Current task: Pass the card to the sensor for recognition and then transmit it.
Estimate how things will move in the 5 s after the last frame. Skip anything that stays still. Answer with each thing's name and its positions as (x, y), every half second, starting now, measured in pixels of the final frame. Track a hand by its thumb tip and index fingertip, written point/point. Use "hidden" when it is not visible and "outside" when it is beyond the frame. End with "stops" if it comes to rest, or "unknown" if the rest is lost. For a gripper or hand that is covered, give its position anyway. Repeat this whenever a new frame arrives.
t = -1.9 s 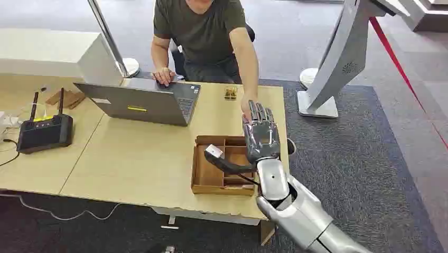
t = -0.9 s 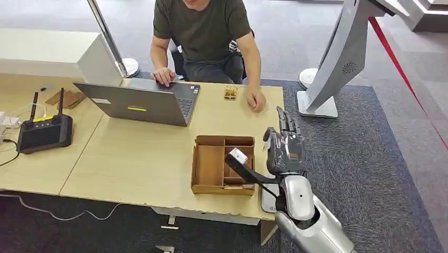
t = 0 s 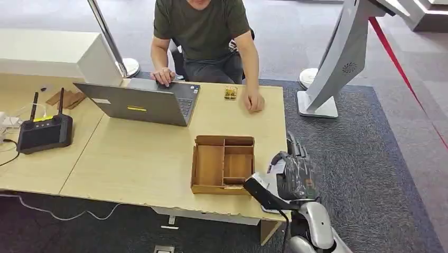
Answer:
white card: (277, 168) (265, 184) (265, 187) (265, 191) (270, 193) (284, 192) (286, 191) (288, 186) (282, 160) (261, 120) (249, 120)
robot hand: (272, 164)/(277, 161) (261, 180)/(266, 178) (261, 183)/(266, 181) (262, 187)/(267, 184) (266, 190)/(271, 187) (279, 189)/(284, 187) (282, 189)/(287, 186) (283, 182)/(288, 180) (277, 155)/(282, 153) (254, 117)/(260, 115) (244, 117)/(249, 114)
human hand on the right: (247, 107)/(251, 111) (247, 107)/(251, 111) (247, 107)/(252, 111) (248, 107)/(252, 111) (248, 107)/(252, 111) (248, 107)/(252, 112) (248, 107)/(252, 112) (247, 107)/(251, 111) (247, 107)/(251, 112) (233, 93)/(242, 102) (232, 105)/(242, 119)

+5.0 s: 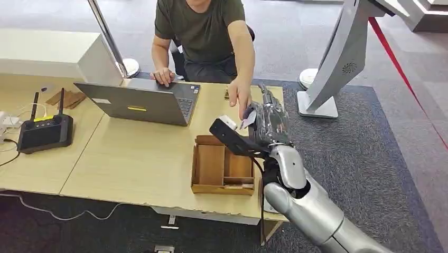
white card: (249, 120) (248, 120) (248, 121) (244, 115) (230, 87) hidden (250, 97) (251, 95) stops
robot hand: (244, 117)/(249, 114) (244, 118)/(249, 114) (243, 118)/(248, 115) (240, 121)/(246, 109) (228, 133)/(239, 84) (229, 141)/(239, 94) (240, 176)/(249, 128) (230, 193)/(233, 147) (221, 210)/(217, 166) (223, 210)/(219, 169) (226, 210)/(222, 170)
human hand on the right: (232, 105)/(242, 119) (232, 104)/(242, 119) (232, 103)/(242, 120) (232, 99)/(240, 114) (234, 83)/(238, 92) (252, 92)/(258, 100) (247, 96)/(253, 98) (248, 92)/(254, 98) (249, 89)/(254, 98) (210, 27)/(208, 32) (190, 15)/(184, 21)

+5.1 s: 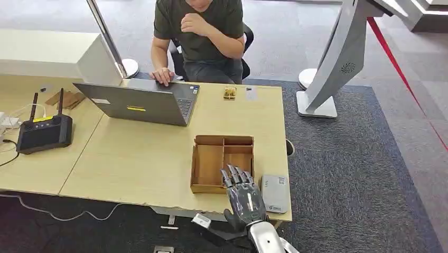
robot hand: (226, 210)/(223, 170) (231, 204)/(227, 165) (228, 202)/(224, 163) (224, 199)/(220, 160) (224, 200)/(219, 161) (223, 200)/(219, 163) (225, 200)/(221, 163) (227, 200)/(223, 162) (227, 200)/(223, 162) (228, 194)/(223, 174) (232, 192)/(228, 181)
human hand on the left: (174, 74)/(167, 86) (174, 68)/(171, 76) (177, 53)/(170, 59) (177, 48)/(167, 53) (176, 51)/(166, 55) (175, 53)/(164, 56) stops
human hand on the right: (188, 15)/(181, 22) (214, 59)/(211, 67) (241, 40)/(247, 46) (243, 43)/(249, 48) (243, 50)/(250, 55) (244, 57)/(252, 61) stops

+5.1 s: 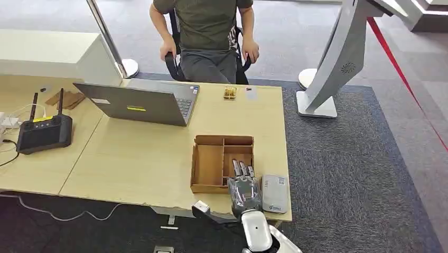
robot hand: (233, 192)/(230, 182) (231, 196)/(227, 176) (229, 200)/(224, 170) (228, 201)/(224, 164) (233, 196)/(234, 158) (238, 194)/(240, 156) (237, 195)/(239, 157) (237, 194)/(239, 157) (234, 195)/(235, 157) (232, 190)/(232, 170) (231, 187)/(231, 180)

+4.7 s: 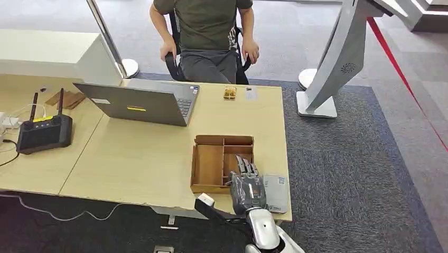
thin brownish card: (234, 184) (232, 185) (234, 174) (239, 164) (233, 145) (234, 126) (235, 126) (235, 126) hidden hidden hidden
robot hand: (232, 187)/(231, 178) (230, 187)/(230, 181) (234, 171)/(236, 166) (241, 159)/(244, 154) (234, 139)/(239, 134) (232, 129)/(234, 122) (232, 130)/(235, 123) (243, 136)/(247, 130) (292, 165)/(302, 164) (341, 193)/(357, 198) (371, 210)/(391, 218)
human hand on the left: (175, 56)/(165, 59) (175, 56)/(165, 59) (174, 59)/(168, 64) (172, 68)/(168, 74) (171, 75)/(163, 85) (171, 75)/(160, 84) (171, 76)/(160, 84) (171, 76)/(160, 85) (171, 77)/(161, 86) stops
human hand on the right: (244, 58)/(252, 62) (244, 59)/(252, 63) (237, 62)/(243, 68) (223, 66)/(227, 73) (221, 63)/(223, 70) (212, 88)/(228, 108) (221, 106)/(231, 118) (228, 117)/(233, 123) (226, 104)/(230, 111) (223, 92)/(228, 98) (222, 84)/(226, 91)

